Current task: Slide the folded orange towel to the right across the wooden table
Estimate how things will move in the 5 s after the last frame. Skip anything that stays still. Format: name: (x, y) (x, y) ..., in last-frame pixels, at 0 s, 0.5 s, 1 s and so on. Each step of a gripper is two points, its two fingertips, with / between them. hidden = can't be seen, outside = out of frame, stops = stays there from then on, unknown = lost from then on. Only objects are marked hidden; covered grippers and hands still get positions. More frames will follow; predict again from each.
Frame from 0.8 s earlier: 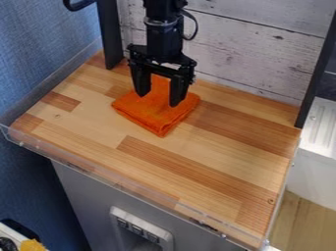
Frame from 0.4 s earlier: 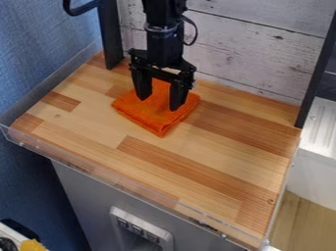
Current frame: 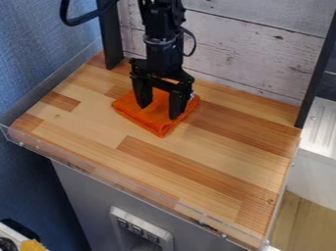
folded orange towel: (156, 104) (156, 104) (156, 104) (156, 104) (156, 104) (159, 105) (171, 107) (183, 111) (204, 120) (216, 123) (223, 125)
black robot gripper: (144, 107)/(173, 119) (138, 108)/(165, 121) (138, 103)/(165, 115) (147, 101)/(161, 108) (162, 110)/(166, 112) (168, 113)/(172, 114) (182, 114)/(186, 116) (196, 119)/(201, 120) (218, 128)/(224, 129) (223, 110)/(240, 115) (225, 100)/(250, 107)

